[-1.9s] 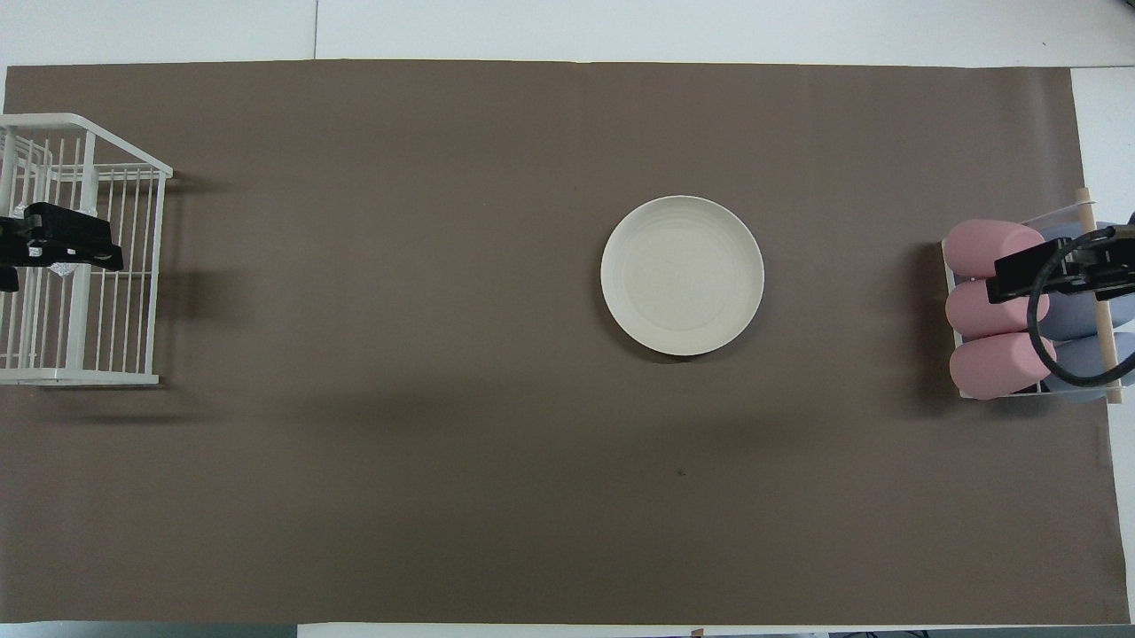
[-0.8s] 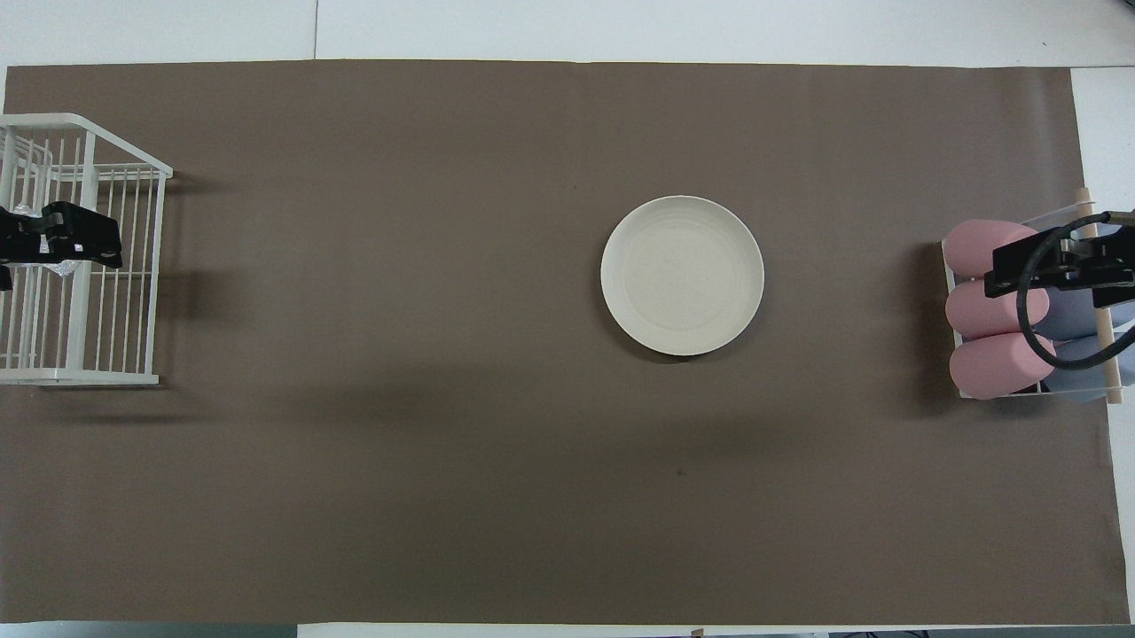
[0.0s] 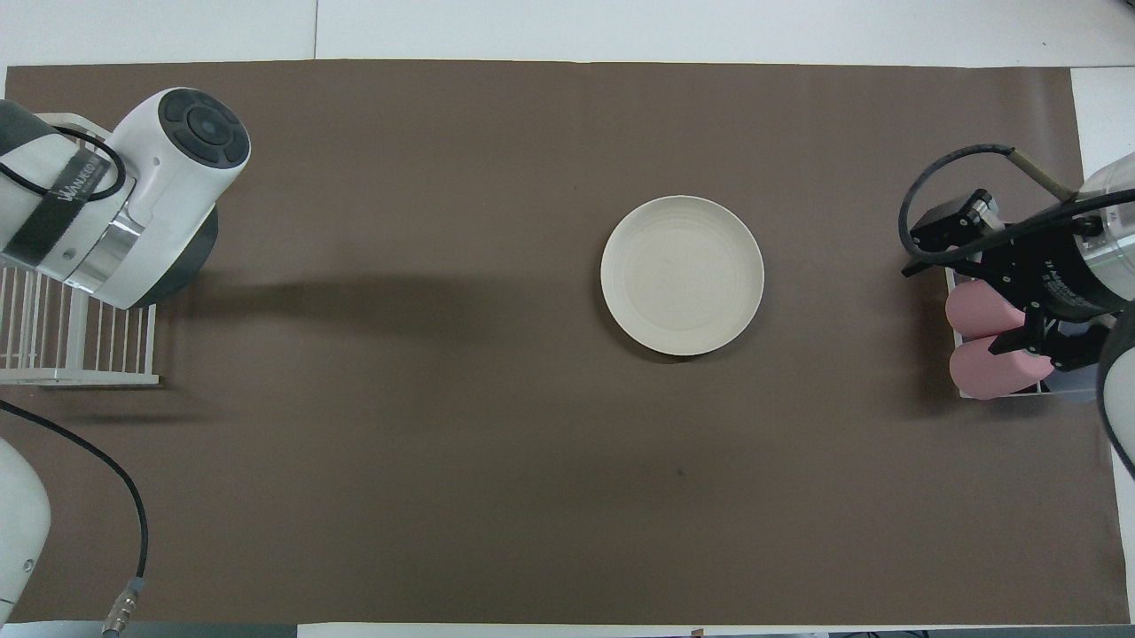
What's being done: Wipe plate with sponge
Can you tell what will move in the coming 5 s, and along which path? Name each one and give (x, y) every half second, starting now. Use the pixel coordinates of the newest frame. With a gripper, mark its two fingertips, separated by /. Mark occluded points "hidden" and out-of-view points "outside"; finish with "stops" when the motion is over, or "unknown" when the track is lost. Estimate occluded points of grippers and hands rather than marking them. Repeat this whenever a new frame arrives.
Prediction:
silver mesh sponge: hidden hidden hidden hidden (83, 268) (164, 256) (255, 265) (375, 346) (419, 393) stops
robot's left gripper: (122, 245)/(28, 230) (117, 252)/(30, 237) (80, 250)/(48, 245) (51, 239)/(48, 239) (82, 246)/(79, 246) (166, 237)/(164, 238) (263, 288)/(262, 290) (340, 349)/(339, 350) (373, 391)/(374, 392) (384, 397)/(385, 398) (384, 401)/(384, 401)
robot's right gripper: (994, 338)/(912, 268) (922, 367)/(872, 272) (914, 370)/(868, 274) (910, 372)/(864, 276) (899, 369)/(855, 274) (861, 374)/(818, 277) (786, 399)/(754, 297) (630, 443)/(610, 340) (539, 480)/(522, 377) (457, 489)/(450, 390) (458, 475)/(450, 393)

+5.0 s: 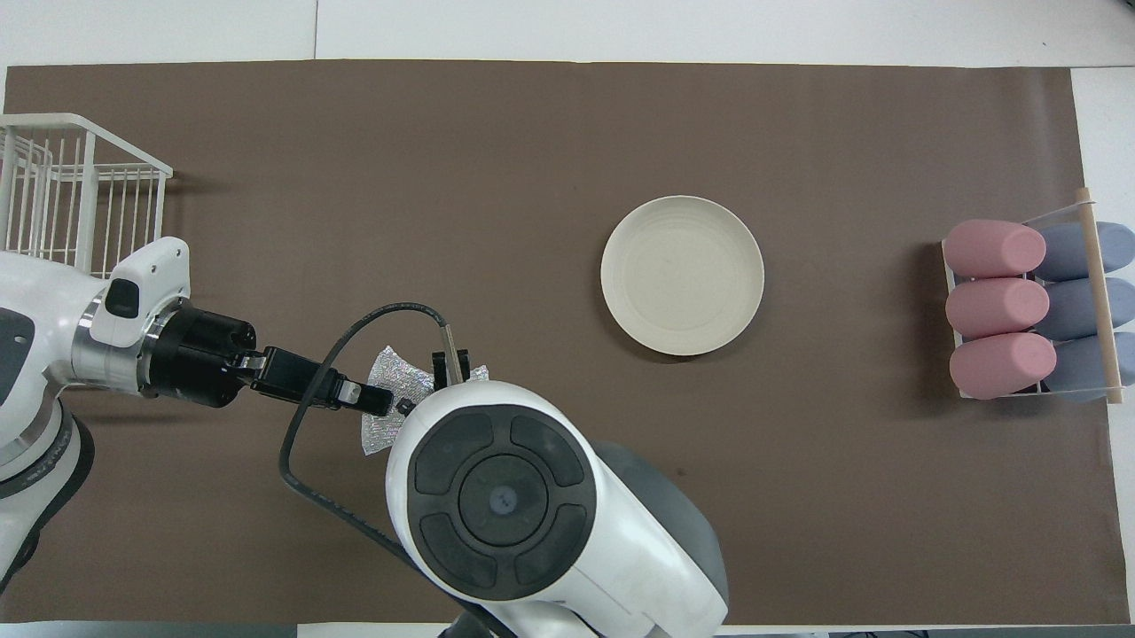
silver mesh sponge: (424, 397) (420, 404) (419, 408) (420, 415) (488, 415) (536, 397) (613, 337) (650, 321) (661, 319) (666, 314) (690, 300)
robot's left gripper: (384, 401)/(384, 402) (383, 407)/(384, 407) (381, 411)/(381, 411) (379, 415)/(379, 415) (396, 422)/(395, 423) (363, 402)/(349, 417) (330, 391)/(301, 407) (260, 367)/(209, 380) (215, 355)/(150, 362) stops
robot's right gripper: (459, 475)/(450, 393) (456, 439)/(454, 427) (452, 437)/(452, 436) (465, 435)/(465, 434) (526, 413)/(526, 412) (598, 384)/(597, 383) (658, 305)/(658, 305) (695, 291)/(694, 290) (687, 303)/(687, 302) (710, 282)/(710, 281) (724, 277)/(724, 276)

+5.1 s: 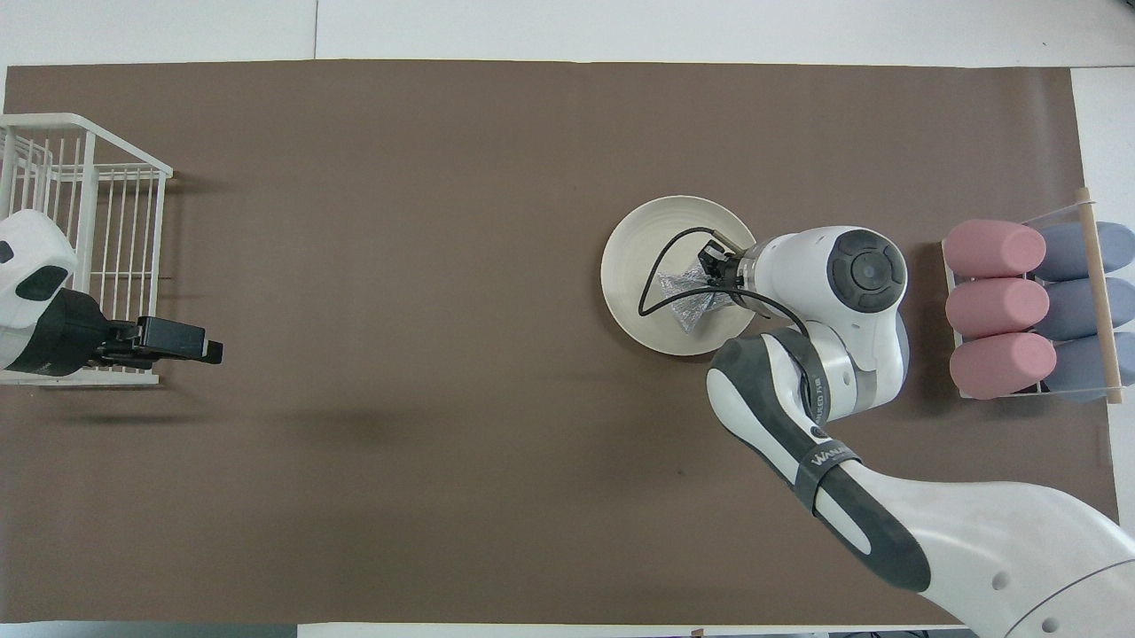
silver mesh sponge: (695, 298) (645, 313) (714, 291) (654, 309) (639, 312) (638, 296) (574, 335) (514, 372) stops
robot's left gripper: (213, 353)/(147, 360) (218, 318)/(152, 336) (217, 314)/(152, 334) (217, 313)/(151, 332) (217, 312)/(151, 332) (224, 311)/(159, 333) (296, 283)/(261, 324) (346, 280)/(334, 322) (406, 318)/(397, 349) (477, 353)/(457, 371) (491, 368)/(486, 371)
robot's right gripper: (715, 279)/(715, 279) (673, 296)/(672, 295) (735, 273)/(735, 273) (672, 296)/(672, 295) (667, 295)/(666, 294) (667, 291)/(666, 290) (635, 345)/(634, 344) (558, 381)/(557, 380) (563, 373)/(562, 371) stops

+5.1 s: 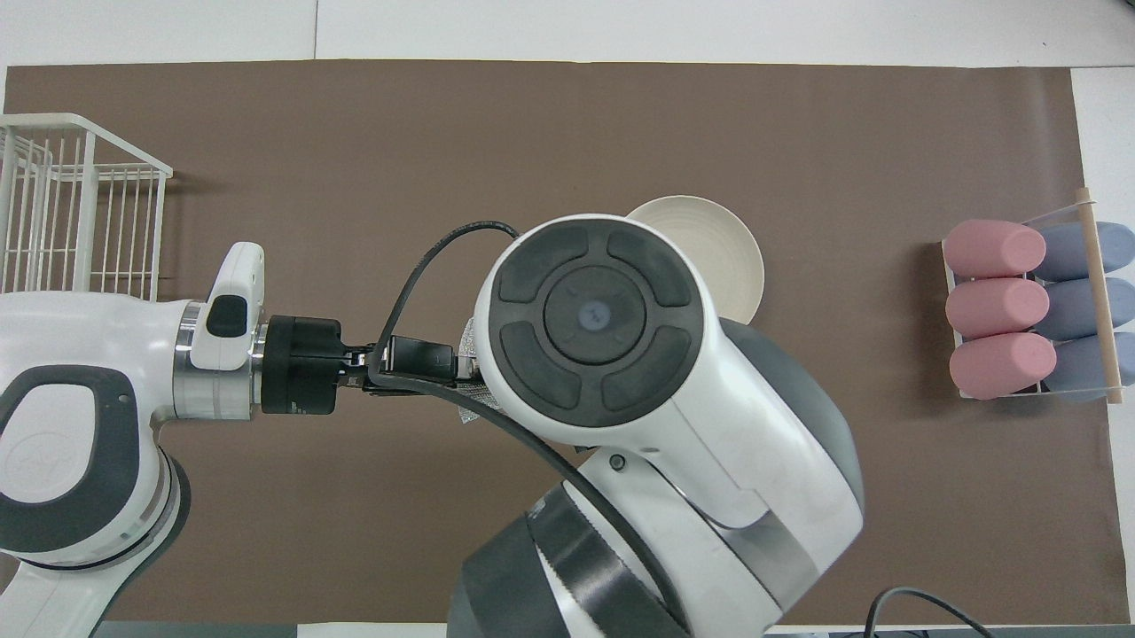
silver mesh sponge: (516, 367) (496, 369) (434, 372) (329, 356) (254, 339) hidden (25, 271) (19, 268) (18, 269) hidden hidden
robot's left gripper: (488, 368)/(486, 370) (476, 367)/(475, 368) (414, 375)/(412, 375) (312, 345)/(309, 346) (198, 341)/(194, 341) (99, 313)/(94, 312) (50, 278)/(46, 276) (55, 269)/(51, 268) (54, 268)/(50, 267) (88, 274)/(29, 256) (114, 276)/(29, 254)
robot's right gripper: (562, 372)/(562, 370) (586, 385)/(566, 347) (769, 336)/(690, 269) (1000, 284)/(892, 273) (1045, 296)/(930, 306) (1127, 291)/(1015, 300) outside/(1032, 294) (1133, 286)/(1028, 292) (1124, 299)/(1021, 304) stops

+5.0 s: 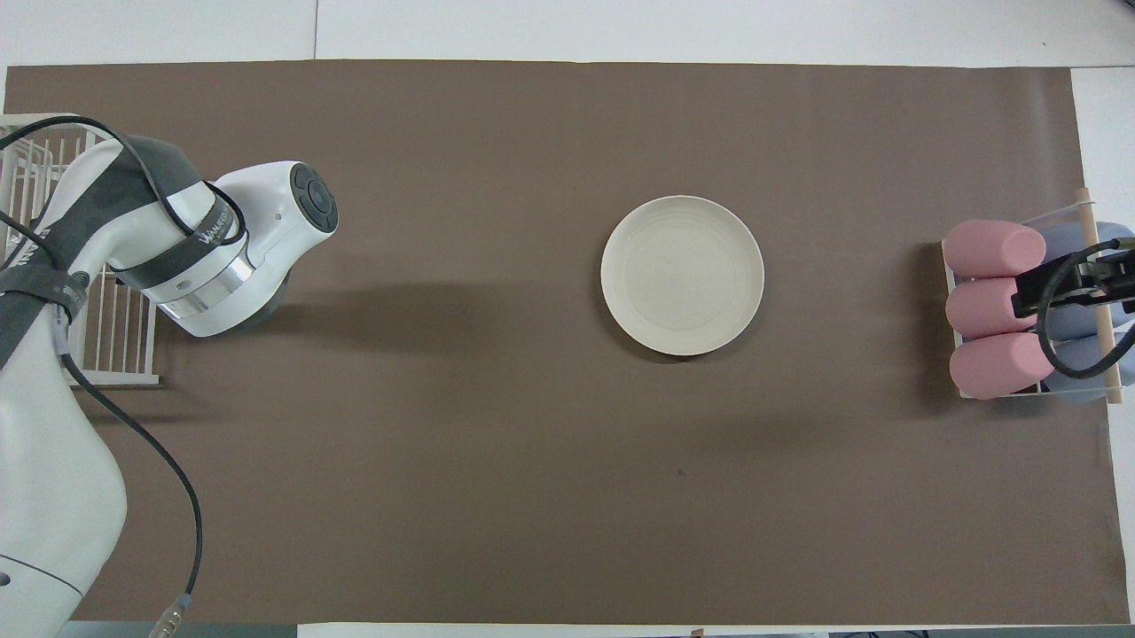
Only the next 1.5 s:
robot's left gripper: (116, 275)/(29, 254) (67, 262)/outside (37, 276)/outside (105, 297)/(4, 315)

